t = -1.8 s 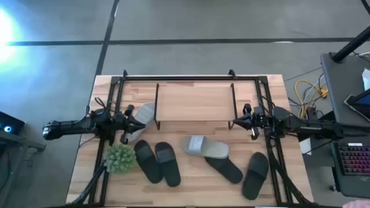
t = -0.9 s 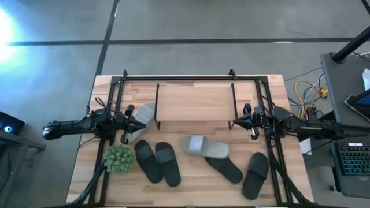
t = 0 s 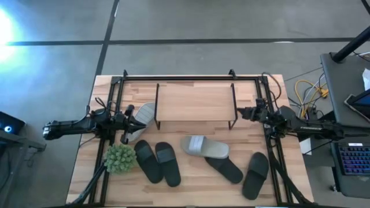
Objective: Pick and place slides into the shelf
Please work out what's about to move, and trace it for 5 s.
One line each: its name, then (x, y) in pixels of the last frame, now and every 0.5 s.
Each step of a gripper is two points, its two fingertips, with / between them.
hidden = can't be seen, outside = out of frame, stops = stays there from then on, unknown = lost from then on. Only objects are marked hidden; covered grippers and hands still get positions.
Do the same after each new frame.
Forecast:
robot's right gripper: (236, 109)/(236, 109) (241, 123)/(241, 123) (255, 145)/(255, 145) (266, 182)/(266, 182) (262, 190)/(263, 190) (258, 177)/(262, 174) (258, 172)/(263, 165) (257, 177)/(262, 170) (258, 170)/(263, 163) (258, 165)/(264, 159) (259, 160)/(262, 157)

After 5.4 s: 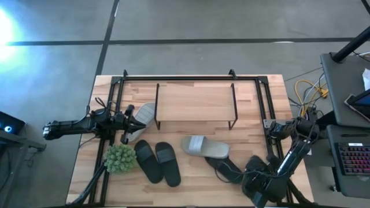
black slide sandal: (253, 177) (232, 163) (222, 113) (222, 105) (222, 105) (224, 104) stops
robot's right gripper: (258, 165)/(259, 165) (231, 147)/(231, 147) (226, 97)/(226, 97) (221, 94)/(221, 94) (222, 94)/(222, 94) (223, 95)/(224, 91) (224, 98)/(226, 92) (227, 111)/(230, 105) (230, 150)/(236, 149) (225, 170)/(230, 170) (214, 167)/(218, 167)

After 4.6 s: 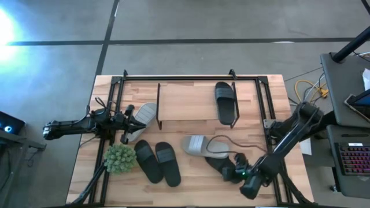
black slide sandal: (223, 166) (223, 166) (221, 167) (220, 167) (213, 139) (202, 106) (208, 104) (206, 103) (203, 101) stops
grey slide sandal: (205, 147) (205, 147) (207, 148) (210, 150) (211, 158) stops
robot's left gripper: (146, 126)/(146, 127) (146, 126)/(146, 127) (146, 126)/(146, 127) (146, 126)/(146, 127) (146, 126)/(146, 127) (146, 126)/(146, 127) (146, 126)/(146, 127) (146, 126)/(146, 127) (146, 126)/(146, 127) (129, 114)/(129, 115) (123, 95)/(122, 96)
robot's right gripper: (221, 173)/(226, 173) (213, 165)/(217, 165) (217, 169)/(218, 169) (219, 176)/(219, 176) (206, 134)/(206, 134) (195, 101)/(196, 101) (200, 97)/(201, 98) (201, 95)/(205, 96) (203, 97)/(207, 98) (194, 104)/(198, 104) (198, 104)/(201, 104)

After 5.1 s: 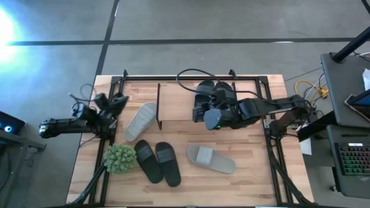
robot's left gripper: (132, 98)/(132, 98) (165, 106)/(166, 107) (187, 100)/(187, 100) (193, 105)/(193, 105) (196, 109)/(196, 109) (192, 95)/(192, 95) (195, 94)/(195, 94) (194, 100)/(194, 100) (184, 101)/(184, 101) (190, 103)/(190, 103) (202, 112)/(202, 112)
robot's right gripper: (198, 104)/(201, 103) (217, 105)/(220, 104) (217, 112)/(221, 110) (218, 113)/(221, 111) (218, 112)/(221, 110) (219, 111)/(222, 110) (219, 111)/(222, 110) (220, 114)/(223, 112) (236, 127)/(236, 127) (234, 128)/(234, 128) (229, 127)/(229, 127)

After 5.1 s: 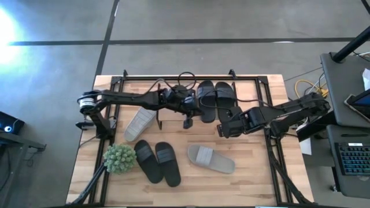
robot's left gripper: (204, 112)/(204, 112) (206, 113)/(206, 113) (200, 106)/(200, 106) (198, 106)/(198, 106) (171, 119)/(171, 119) (141, 135)/(141, 135) (131, 155)/(131, 155) (130, 150)/(130, 150) stops
robot's right gripper: (230, 128)/(230, 128) (229, 122)/(229, 122) (228, 124)/(228, 124) (231, 120)/(231, 120) (226, 123)/(227, 123) (199, 140)/(199, 140) (189, 157)/(191, 150) (175, 164)/(175, 157) (169, 161)/(168, 154) stops

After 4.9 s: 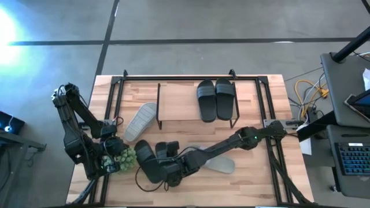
black slide sandal: (168, 164) (168, 164) (172, 157) (177, 122) (184, 105) (188, 102) stops
robot's left gripper: (129, 148)/(129, 148) (129, 148)/(129, 148) (129, 148)/(129, 148) (130, 146)/(130, 146) (130, 146)/(130, 146) (130, 146)/(130, 146) (130, 146)/(130, 146) (130, 146)/(130, 146) (136, 147)/(136, 147) (150, 139)/(150, 140) (146, 148)/(148, 152)
robot's right gripper: (168, 162)/(167, 156) (169, 158)/(168, 152) (173, 151)/(173, 151) (178, 118)/(178, 118) (187, 90)/(187, 90) (190, 92)/(190, 92) (190, 94)/(191, 91) (190, 96)/(191, 90) (204, 109)/(207, 102) (224, 121)/(226, 115) (226, 122)/(228, 115)

